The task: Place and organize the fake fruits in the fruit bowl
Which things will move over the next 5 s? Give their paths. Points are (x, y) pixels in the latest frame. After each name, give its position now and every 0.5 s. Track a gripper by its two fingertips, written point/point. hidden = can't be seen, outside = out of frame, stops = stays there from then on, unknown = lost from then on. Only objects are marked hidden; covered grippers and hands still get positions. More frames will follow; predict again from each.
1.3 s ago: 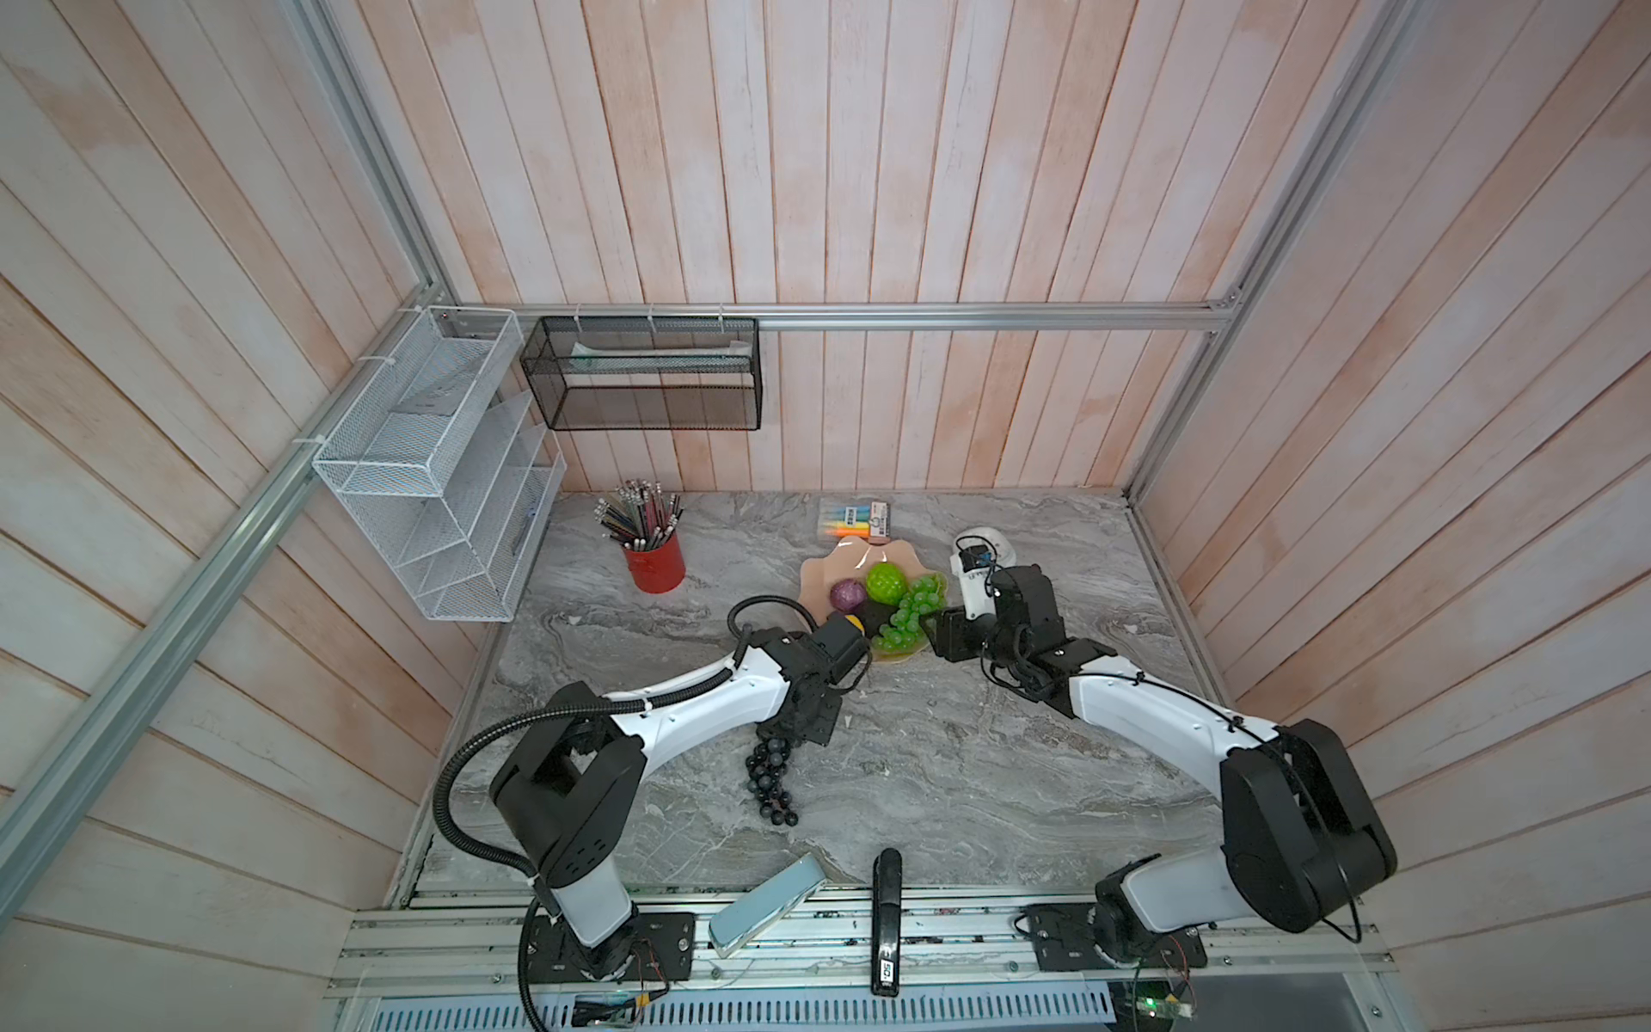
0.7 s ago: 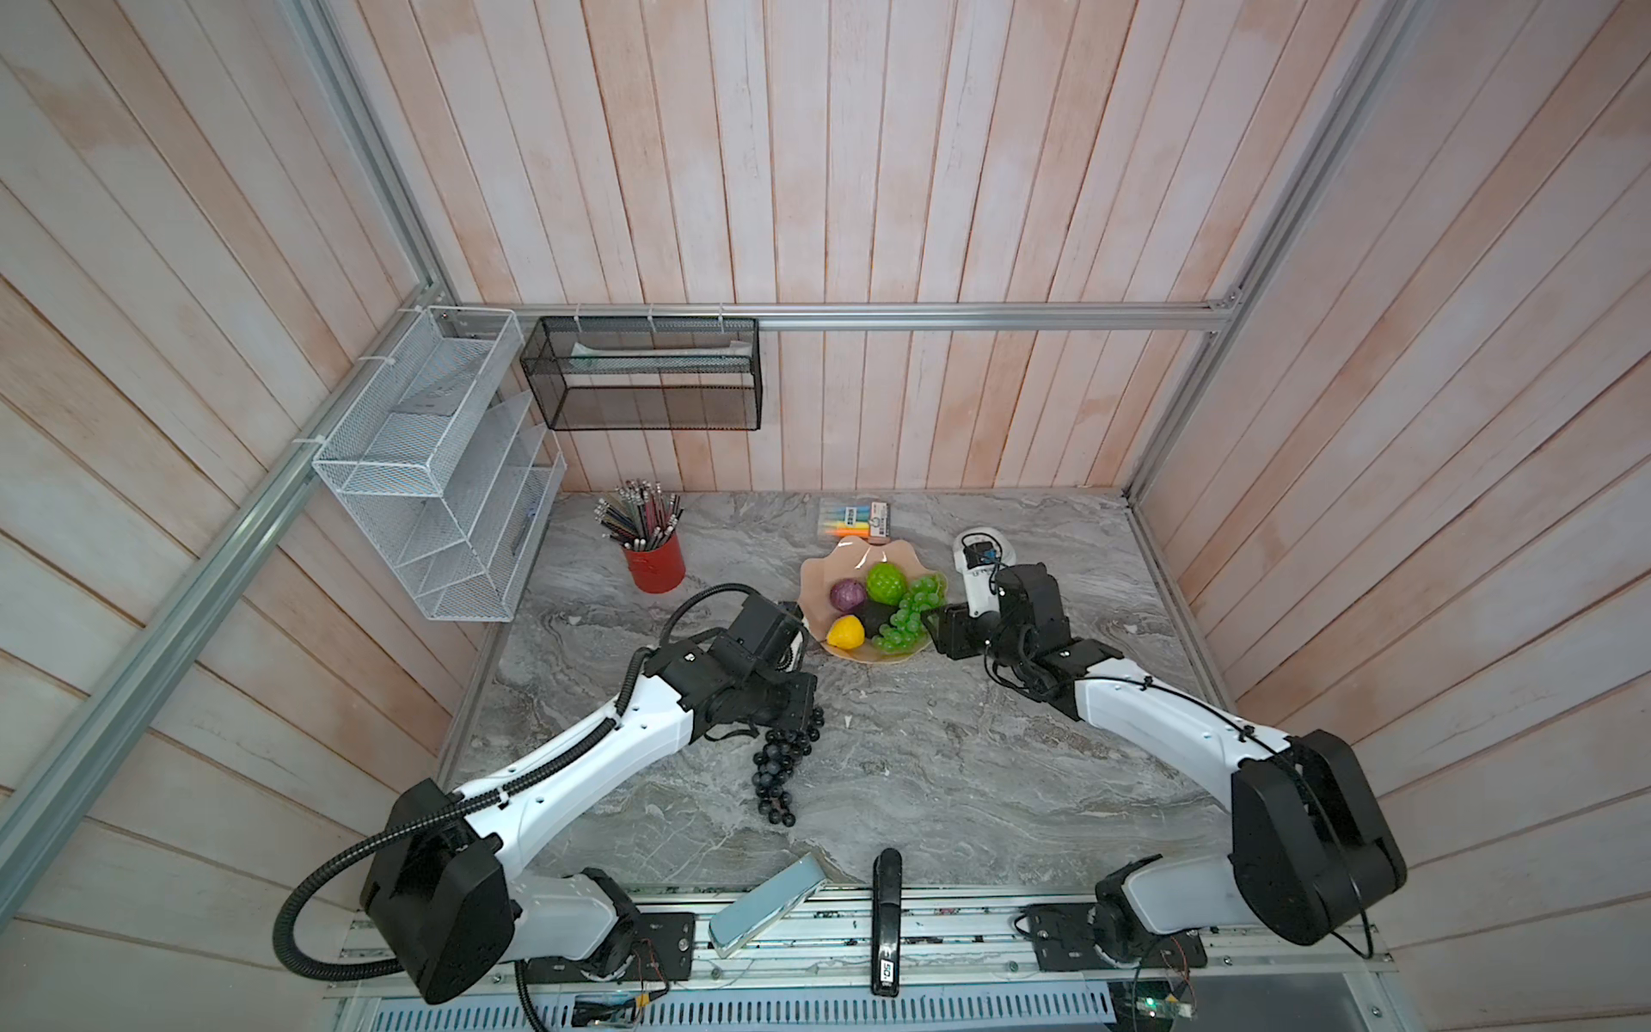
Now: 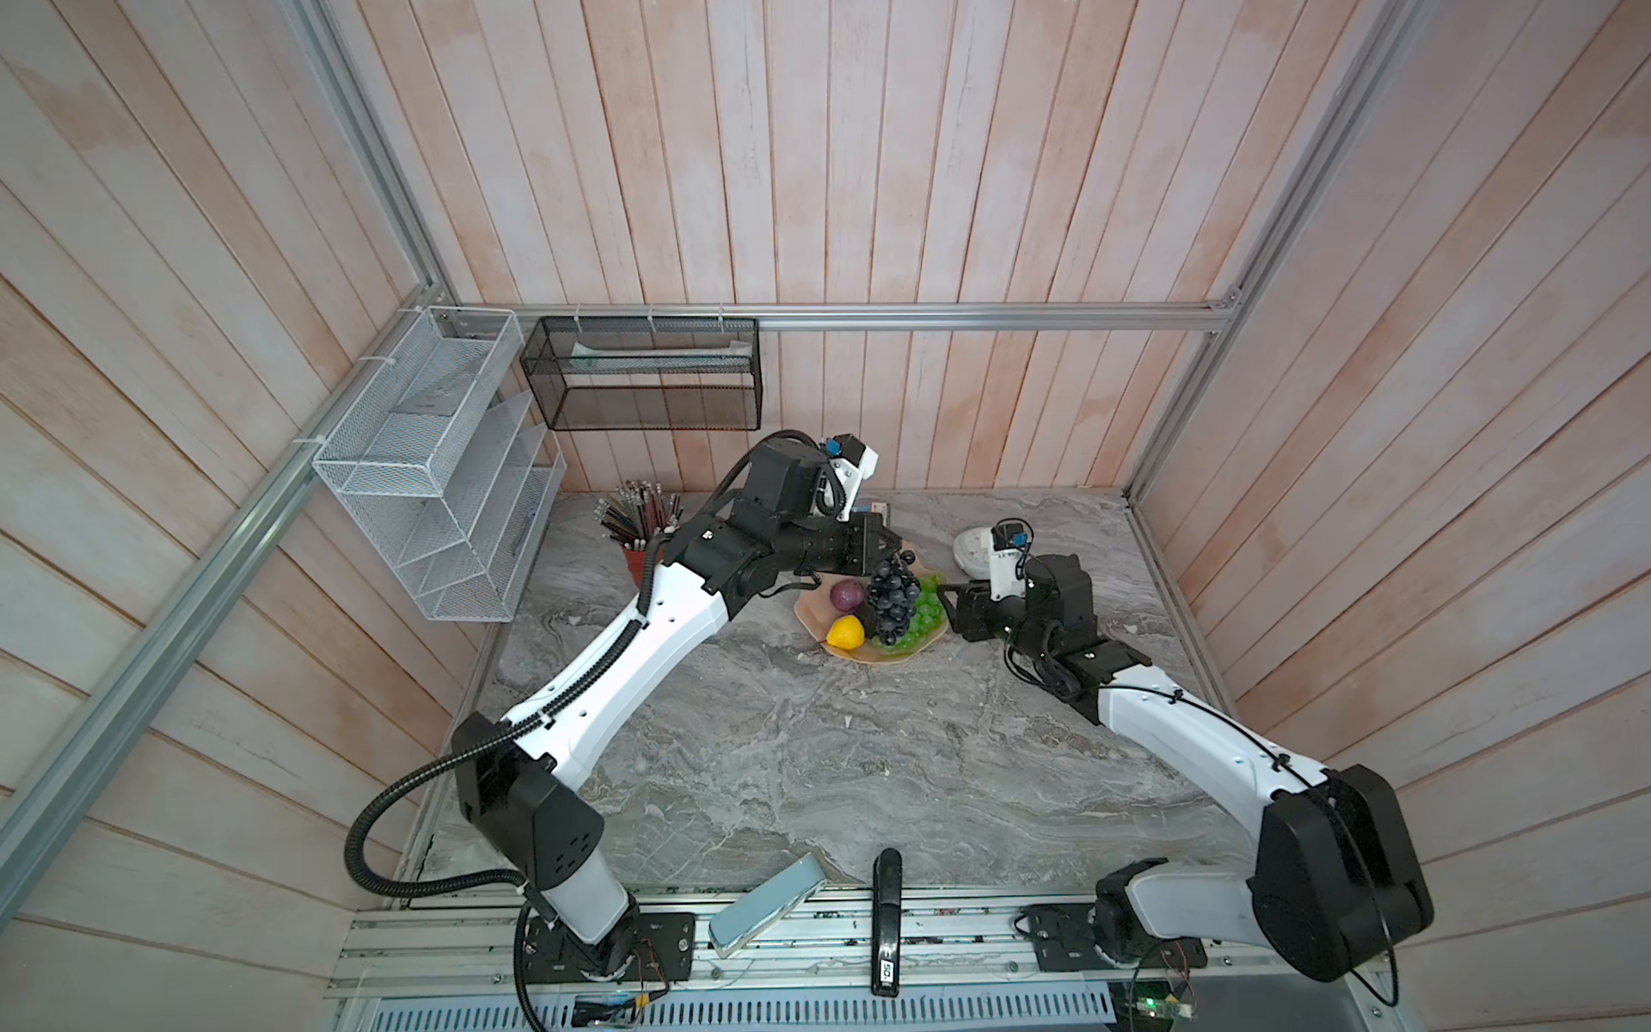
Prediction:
black grape bunch: (890, 596) (890, 604) (889, 610) (883, 608) (874, 599) (857, 607) stops
robot's left gripper: (899, 544)/(899, 544) (903, 553)/(903, 553) (897, 568)/(897, 568) (886, 566)/(887, 566) (864, 555)/(865, 555) (842, 571)/(842, 571) (837, 596)/(837, 596) (826, 618)/(837, 614) (808, 597)/(817, 594) stops
robot's right gripper: (939, 589)/(968, 585) (941, 608)/(970, 604) (939, 607)/(968, 603) (927, 611)/(954, 608) (921, 606)/(948, 602) (915, 582)/(941, 577) (890, 587)/(916, 580) (883, 594)/(908, 587) (895, 600)/(920, 593) (903, 612)/(929, 605) (905, 612)/(931, 606)

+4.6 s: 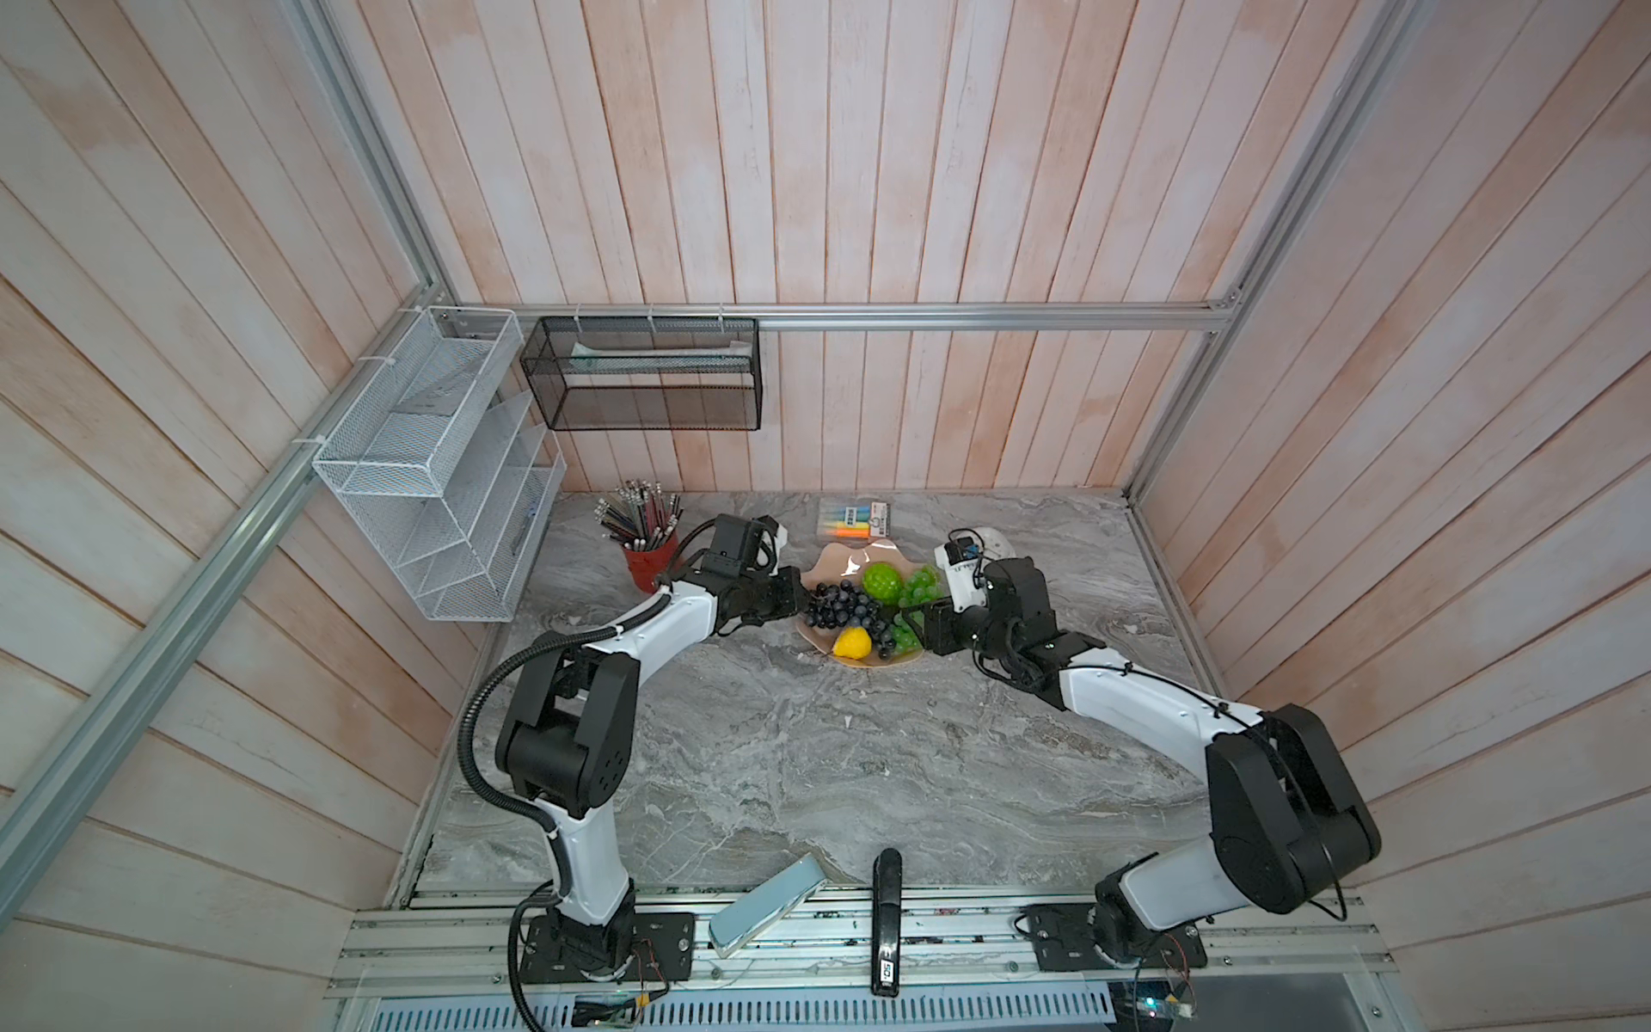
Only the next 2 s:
robot's left gripper: (807, 598)/(811, 598) (802, 597)/(819, 594) (682, 575)/(738, 571) (608, 642)/(672, 636) (598, 633)/(661, 625)
robot's right gripper: (903, 612)/(929, 606) (908, 610)/(934, 603) (982, 561)/(1046, 554) (1055, 630)/(1121, 637) (1047, 632)/(1111, 636)

